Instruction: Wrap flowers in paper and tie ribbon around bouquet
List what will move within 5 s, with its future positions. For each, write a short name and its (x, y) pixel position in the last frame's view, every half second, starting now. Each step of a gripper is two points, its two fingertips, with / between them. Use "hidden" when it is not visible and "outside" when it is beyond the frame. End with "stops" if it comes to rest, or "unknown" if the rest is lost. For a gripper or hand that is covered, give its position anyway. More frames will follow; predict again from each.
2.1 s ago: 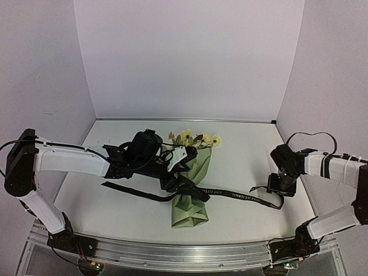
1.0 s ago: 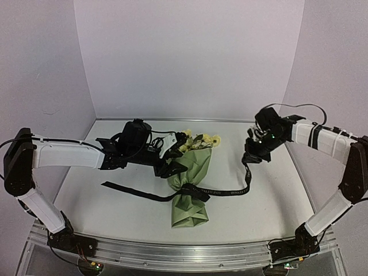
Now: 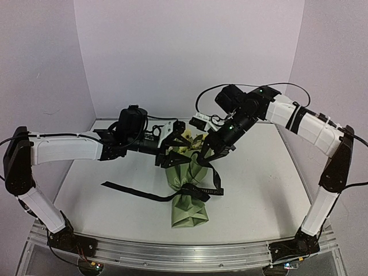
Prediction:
black printed ribbon: (184, 189) (184, 189) (184, 186) (182, 185) (181, 183) (181, 182) (180, 183) (182, 185) (185, 188) (188, 189) (189, 190)
left gripper: (191, 160)/(190, 144) (201, 158)/(200, 155) (190, 141)/(189, 138) (181, 136)/(180, 134) (171, 132)/(170, 129) (170, 131)/(169, 128) (166, 135)/(165, 132) (179, 170)/(178, 167) (204, 200)/(205, 197) (233, 204)/(233, 201) (244, 212)/(243, 209)
right gripper: (200, 160)/(202, 162) (200, 162)/(202, 164) (217, 176)/(219, 179) (207, 183)/(209, 188) (197, 190)/(200, 196) (193, 193)/(198, 201) (201, 193)/(204, 200) (201, 179)/(203, 184) (199, 166)/(202, 169) stops

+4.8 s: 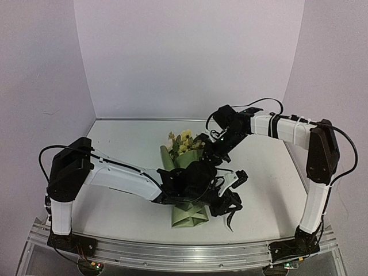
left gripper: (242, 208)/(241, 205) (247, 217)/(246, 214) (213, 190)/(208, 179) (189, 175)/(184, 163) (187, 181)/(185, 169) (189, 178)/(188, 169) (190, 175)/(189, 170) (184, 173)/(183, 170) (178, 170)/(177, 167) stops
right gripper: (199, 164)/(202, 168) (198, 165)/(201, 168) (198, 168)/(201, 171) (195, 170)/(198, 173) (191, 170)/(193, 173) (188, 171)/(191, 174) (189, 175)/(192, 177) (192, 180)/(195, 184) (191, 186)/(195, 191) (188, 189)/(193, 194) (191, 189)/(195, 193)

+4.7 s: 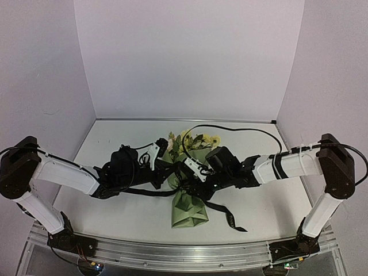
left gripper: (178, 168)/(177, 165) (175, 168)/(174, 165) (172, 167)/(171, 165) (170, 171)/(169, 168) (174, 185)/(173, 182) (179, 198)/(178, 192) (187, 212)/(185, 196) (186, 179)/(181, 169) (187, 173)/(184, 169) (188, 180)/(186, 177) (187, 181)/(186, 177)
right gripper: (188, 189)/(192, 194) (193, 189)/(196, 193) (200, 192)/(203, 196) (211, 201)/(214, 204) (211, 197)/(214, 200) (210, 193)/(213, 196) (207, 189)/(210, 192) (203, 185)/(208, 189) (202, 183)/(207, 188) (201, 179)/(206, 185) (200, 178)/(205, 185)

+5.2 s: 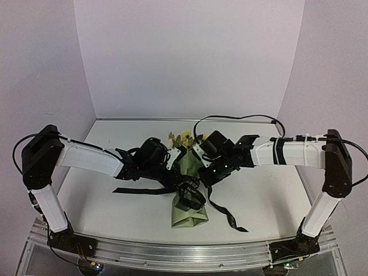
left gripper: (187, 181)/(186, 177) (187, 181)/(186, 177) (189, 178)/(188, 174) (188, 177)/(187, 174) (187, 177)/(186, 174) (184, 174)/(182, 171) (178, 168)/(175, 165) (173, 172)/(172, 169) (182, 180)/(181, 174) (181, 179)/(180, 174) (175, 173)/(175, 169)
right gripper: (200, 178)/(205, 185) (199, 177)/(204, 183) (190, 175)/(193, 181) (187, 175)/(189, 180) (184, 175)/(186, 180) (179, 175)/(181, 179) (178, 174)/(180, 179) (178, 174)/(180, 179) (178, 174)/(180, 179) (177, 175)/(178, 179) (175, 174)/(177, 178)

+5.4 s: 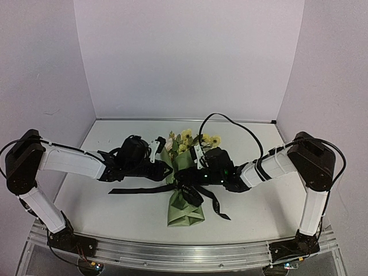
left gripper: (173, 171)/(171, 168) (178, 174)/(177, 171) (177, 175)/(176, 171) (177, 175)/(176, 172) (176, 175)/(175, 172) (175, 175)/(174, 171) (174, 174)/(173, 171) (171, 173)/(170, 170) (168, 172)/(168, 169) (165, 169)/(166, 166) (165, 168)/(166, 164)
right gripper: (175, 174)/(177, 178) (175, 174)/(177, 178) (175, 174)/(177, 178) (175, 174)/(177, 178) (176, 173)/(178, 177) (177, 171)/(179, 176) (180, 173)/(183, 177) (188, 178)/(191, 184) (196, 184)/(198, 190) (201, 188)/(204, 194) (204, 189)/(206, 195)

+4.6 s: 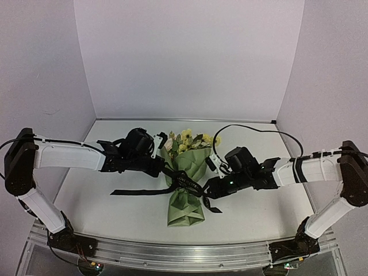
left gripper: (164, 168)/(165, 164) (166, 168)/(166, 164) (165, 167)/(166, 163) (164, 166)/(165, 163) (164, 167)/(164, 164) (161, 169)/(162, 166) (160, 170)/(160, 167) (160, 170)/(160, 167) (157, 172)/(158, 168) (155, 174)/(155, 170) (150, 175)/(151, 171)
right gripper: (202, 189)/(205, 195) (204, 189)/(206, 195) (203, 189)/(205, 195) (202, 190)/(204, 195) (202, 191)/(204, 196) (204, 192)/(206, 196) (203, 191)/(205, 195) (197, 188)/(200, 193) (202, 187)/(204, 192) (206, 185)/(209, 190) (209, 185)/(212, 189)

